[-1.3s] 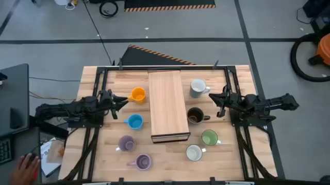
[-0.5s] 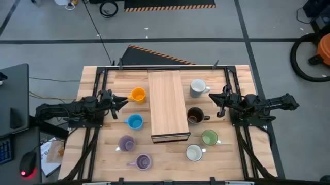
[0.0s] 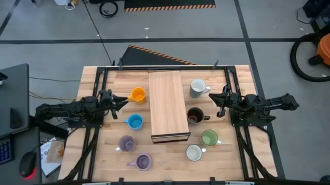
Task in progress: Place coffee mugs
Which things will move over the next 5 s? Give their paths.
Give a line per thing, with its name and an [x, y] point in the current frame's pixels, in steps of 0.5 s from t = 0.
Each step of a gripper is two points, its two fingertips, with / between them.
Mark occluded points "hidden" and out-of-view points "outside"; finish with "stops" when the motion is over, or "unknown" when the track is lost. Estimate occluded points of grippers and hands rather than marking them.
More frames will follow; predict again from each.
robot's left gripper: [128, 99]/[129, 102] [128, 99]/[129, 102] [128, 98]/[128, 99] [120, 91]/[118, 92] [123, 84]/[123, 85] [134, 84]/[135, 85] [133, 90]/[135, 92] [139, 100]/[143, 104] [141, 93]/[144, 99] [140, 94]/[143, 98] [138, 97]/[140, 102]
robot's right gripper: [209, 94]/[209, 94] [209, 94]/[209, 94] [209, 94]/[209, 94] [209, 94]/[209, 93] [232, 74]/[232, 74] [227, 72]/[227, 72] [228, 62]/[228, 62] [228, 68]/[228, 68] [207, 74]/[207, 74] [199, 82]/[199, 82] [196, 80]/[196, 79]

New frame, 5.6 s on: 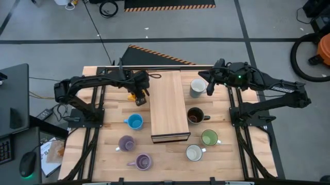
orange mug: [138, 96] [138, 96] [137, 95] [136, 95] [140, 81] [146, 72] [152, 74] [153, 74] stops
robot's left gripper: [142, 94]/[144, 99] [142, 97]/[144, 102] [140, 98]/[141, 102] [139, 100]/[139, 101] [138, 83]/[139, 84] [147, 75]/[147, 76] [151, 79]/[151, 80] [153, 77]/[153, 81] [154, 74]/[154, 80] [155, 72]/[156, 77] [160, 69]/[161, 74]
robot's right gripper: [198, 73]/[198, 73] [198, 74]/[198, 74] [197, 74]/[198, 73] [197, 74]/[198, 73] [199, 67]/[199, 66] [199, 66]/[199, 65] [198, 65]/[198, 65] [198, 66]/[198, 65] [198, 66]/[198, 65] [197, 71]/[197, 71] [193, 85]/[193, 84]

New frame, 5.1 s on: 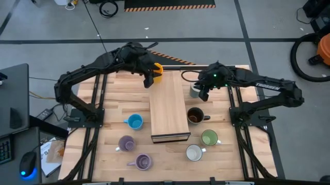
grey-green mug with white interior: [198, 88] [198, 88] [198, 88] [198, 88] [199, 88] [199, 88] [198, 83] [189, 72] [181, 73] [177, 73] [175, 72]
robot's left gripper: [160, 70]/[161, 76] [155, 72]/[157, 77] [150, 70]/[152, 76] [149, 69]/[151, 75] stops
robot's right gripper: [194, 87]/[194, 85] [195, 94]/[196, 89] [195, 96]/[195, 91] [197, 92]/[198, 87] [198, 95]/[198, 92] [197, 95]/[197, 94] [198, 90]/[198, 89] [191, 78]/[192, 77] [180, 79]/[180, 78] [177, 79]/[178, 78] [176, 79]/[176, 78]

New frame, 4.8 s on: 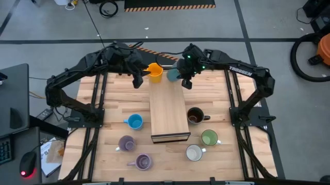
robot's left gripper: [149, 67]/[151, 72] [149, 67]/[151, 73] [148, 68]/[150, 73] [148, 68]/[150, 73] [148, 68]/[150, 73] [148, 68]/[150, 73] [148, 69]/[150, 74] [148, 73]/[150, 78] [142, 72]/[144, 77] [140, 73]/[142, 77] [139, 73]/[141, 77]
robot's right gripper: [177, 78]/[177, 77] [175, 79]/[175, 78] [175, 80]/[175, 78] [174, 79]/[174, 77] [173, 79]/[174, 76] [172, 77]/[172, 73] [173, 75]/[173, 72] [172, 70]/[173, 66] [182, 69]/[182, 66] [191, 62]/[192, 58] [196, 59]/[197, 56]

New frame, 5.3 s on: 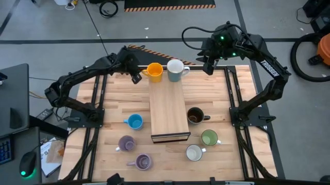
robot's left gripper: [138, 69]/[141, 73] [142, 70]/[145, 74] [140, 70]/[143, 74] [141, 67]/[144, 71] [148, 93]/[149, 98] [146, 94]/[146, 99] [146, 99]/[146, 104] [145, 104]/[145, 109] [142, 103]/[143, 107] stops
robot's right gripper: [196, 60]/[197, 56] [196, 59]/[197, 55] [196, 60]/[197, 57] [197, 71]/[198, 67] [195, 85]/[196, 81] [193, 101]/[194, 97] [198, 120]/[197, 117] [197, 125]/[197, 121] [198, 127]/[198, 123] [199, 126]/[198, 123] [202, 122]/[202, 120]

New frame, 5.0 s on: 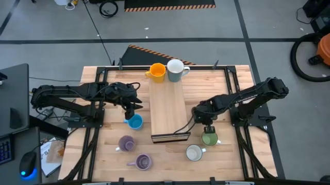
dark grey mug: [200, 113] [200, 96] [189, 83] [179, 82] [177, 84] [177, 85] [177, 85] [176, 85] stops
robot's right gripper: [202, 122]/[202, 120] [201, 105]/[201, 103] [189, 92]/[189, 91] [181, 93]/[181, 92] [179, 95]/[179, 94] [180, 95]/[180, 94] [180, 94]/[179, 92] [180, 94]/[179, 90] [181, 92]/[179, 87] [180, 91]/[179, 85] [180, 91]/[179, 85]

